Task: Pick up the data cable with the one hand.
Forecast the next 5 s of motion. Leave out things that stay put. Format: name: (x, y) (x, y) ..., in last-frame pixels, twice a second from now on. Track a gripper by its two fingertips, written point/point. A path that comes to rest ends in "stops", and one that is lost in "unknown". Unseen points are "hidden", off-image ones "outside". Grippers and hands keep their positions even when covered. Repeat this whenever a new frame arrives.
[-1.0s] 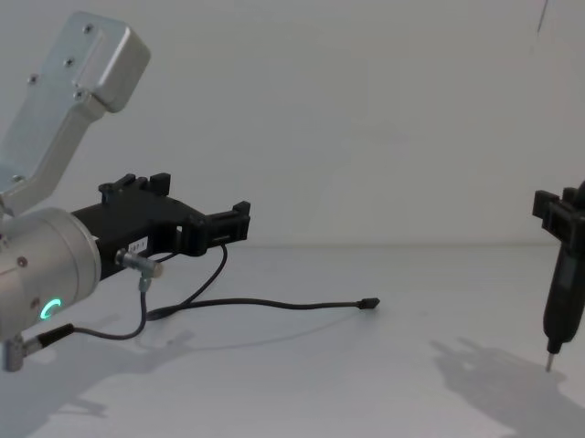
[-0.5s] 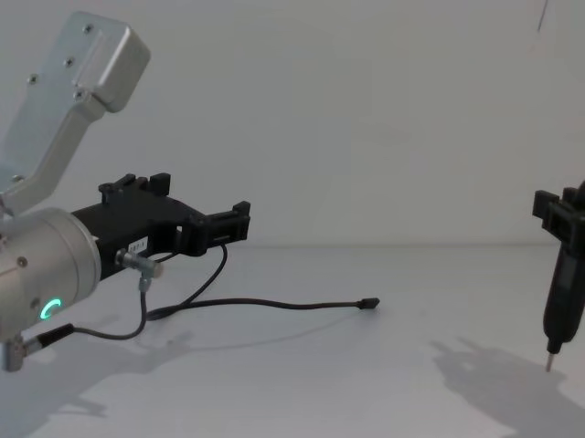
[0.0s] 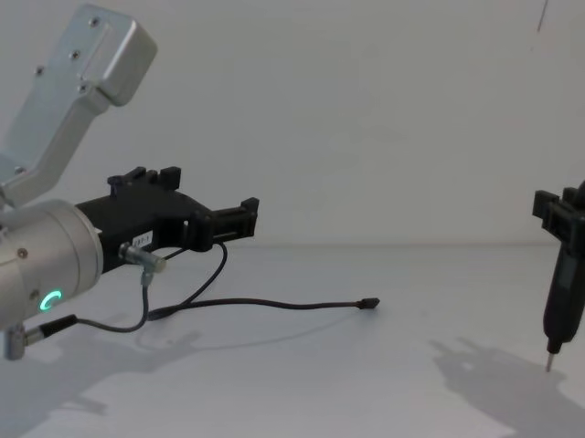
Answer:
black data cable: (225, 288) (225, 288) (225, 288) (225, 288) (225, 288) (225, 290) (217, 288) (222, 286) (244, 281) (274, 274) (247, 284)
left gripper: (175, 177)/(253, 210) (206, 183)/(273, 226) (225, 224)/(275, 280) (236, 246)/(276, 301) (246, 265)/(278, 314) (258, 283)/(276, 316) (261, 292)/(269, 309) (271, 293)/(274, 304) (289, 276)/(291, 287) (309, 251)/(311, 263) (280, 256)/(282, 268)

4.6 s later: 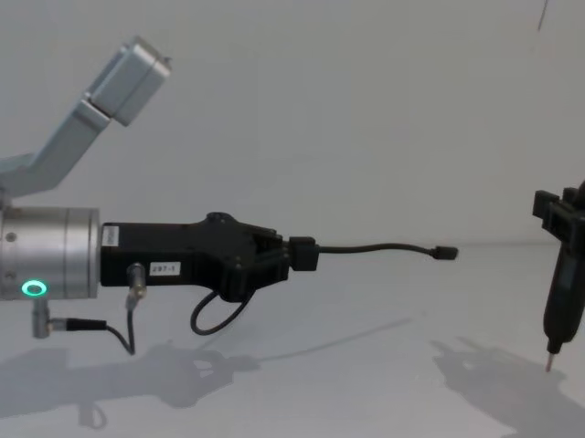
black data cable: (280, 273) (239, 287) (197, 300) (188, 306) (201, 301) (224, 290) (226, 280) (222, 281) stops
black voltage tester pen: (569, 274) (565, 266) (561, 257) (514, 203) (487, 177) (475, 169) (468, 166) (461, 154) (463, 151) (466, 163) (472, 161)
left gripper: (314, 245)/(315, 258) (271, 258)/(274, 271) (229, 271)/(233, 284) (223, 276)/(226, 290) (234, 266)/(237, 281) (253, 250)/(257, 264) (252, 231)/(255, 245) (244, 229)/(248, 245) (242, 232)/(245, 247) stops
right gripper: (538, 204)/(568, 198) (533, 198)/(563, 193) (528, 193)/(558, 187) (483, 139)/(512, 136) (459, 112)/(487, 111) (451, 103)/(477, 104) (444, 100)/(472, 101) (438, 89)/(464, 89) (438, 84)/(465, 85) (438, 96)/(465, 97) (445, 92)/(472, 93)

